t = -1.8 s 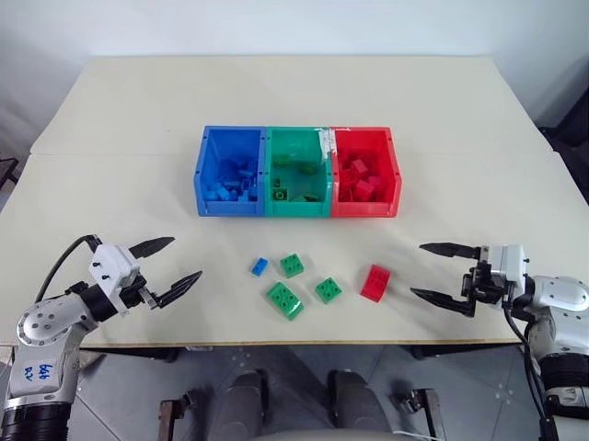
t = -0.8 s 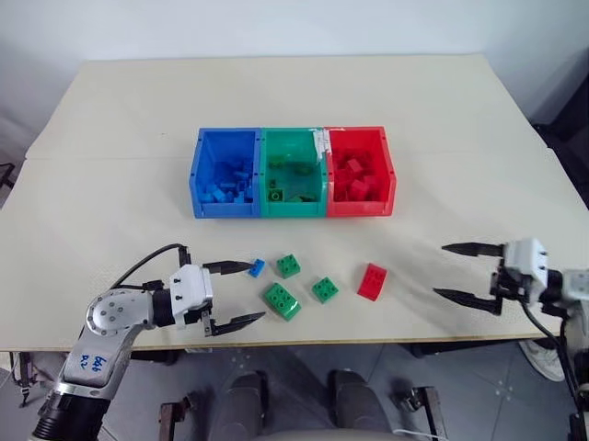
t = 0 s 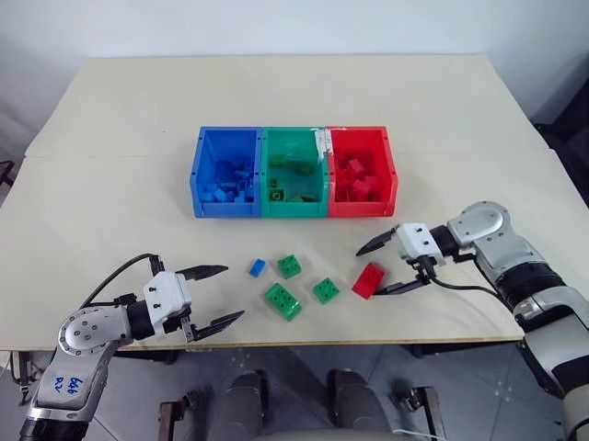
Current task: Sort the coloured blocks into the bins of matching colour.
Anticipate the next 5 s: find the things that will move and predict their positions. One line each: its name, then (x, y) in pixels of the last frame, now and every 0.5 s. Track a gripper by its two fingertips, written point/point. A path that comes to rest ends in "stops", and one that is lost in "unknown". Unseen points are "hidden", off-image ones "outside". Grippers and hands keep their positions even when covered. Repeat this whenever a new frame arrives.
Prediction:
red block: (368, 280) (366, 223) (364, 138) (363, 165) (357, 165) (351, 164) (352, 164) (350, 164) hidden hidden (348, 164)
square green block: (325, 290) (325, 290) (328, 292) (332, 295) (329, 293) (325, 291) (326, 292) (331, 277) (312, 220) (297, 177) (292, 175)
left gripper: (229, 267)/(245, 311) (216, 256)/(238, 295) (216, 246)/(239, 285) (237, 248)/(257, 290) (231, 258)/(248, 300) (225, 268)/(240, 310) (220, 273)/(237, 315) (227, 262)/(245, 305) (212, 242)/(237, 280) (204, 230)/(232, 266) (223, 237)/(242, 278)
right gripper: (355, 255)/(372, 294) (369, 211)/(371, 239) (375, 136)/(366, 153) (395, 159)/(377, 198) (372, 205)/(368, 247) (349, 251)/(359, 297) (317, 278)/(331, 311) (326, 268)/(333, 291) (315, 201)/(310, 224) (322, 169)/(312, 201) (401, 226)/(396, 269)

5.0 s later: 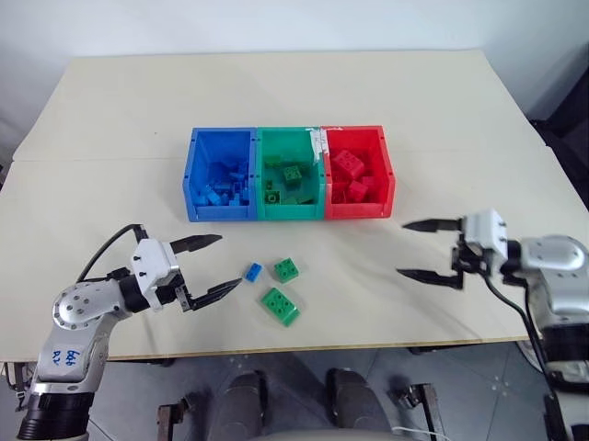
square green block: (286, 270) (283, 269) (287, 270) (288, 269) (295, 259) (301, 227) (303, 180) (304, 170) (302, 170) (306, 170) (309, 170)
left gripper: (223, 237)/(242, 278) (223, 246)/(238, 288) (209, 261)/(229, 302) (205, 261)/(227, 302) (206, 256)/(228, 297) (207, 252)/(229, 293) (206, 250)/(230, 290) (200, 253)/(222, 291) (197, 259)/(212, 301) (242, 277)/(241, 325) (288, 293)/(278, 332)
right gripper: (401, 226)/(396, 269) (361, 228)/(354, 268) (305, 235)/(289, 267) (287, 249)/(273, 283) (296, 247)/(284, 273) (304, 211)/(290, 236) (310, 155)/(290, 185) (363, 193)/(354, 236) (404, 241)/(405, 291) (406, 255)/(409, 305) (409, 260)/(409, 311)

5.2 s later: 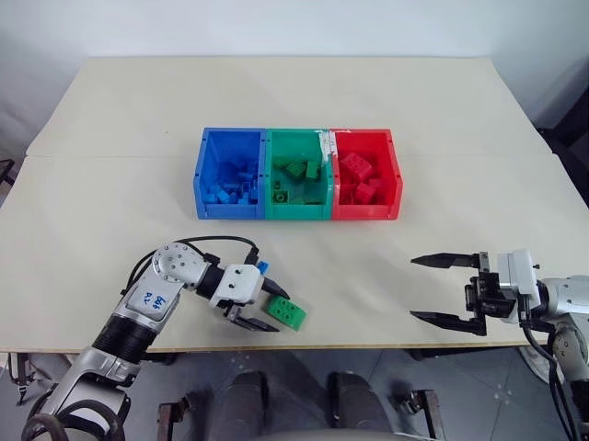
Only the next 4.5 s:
long green block: (286, 312) (306, 215) (299, 194) (295, 185) (295, 186) (291, 186) (294, 186) (295, 186) (293, 186) (290, 186)
small blue block: (260, 270) (260, 270) (260, 270) (258, 271) (259, 270) (256, 271) (255, 257) (235, 189) (232, 152) (230, 172)
left gripper: (290, 298)/(280, 331) (296, 208)/(304, 232) (281, 164)/(297, 198) (209, 199)/(231, 236) (177, 259)/(203, 293) (243, 258)/(267, 288) (256, 249)/(269, 261) (231, 183)/(243, 192) (228, 145)/(240, 151) (183, 177)/(204, 197)
right gripper: (410, 261)/(409, 311) (406, 243)/(400, 292) (406, 233)/(396, 279) (393, 227)/(384, 273) (382, 227)/(377, 274) (389, 232)/(384, 278) (389, 233)/(383, 279) (388, 231)/(381, 277) (401, 208)/(383, 250) (403, 207)/(384, 247)

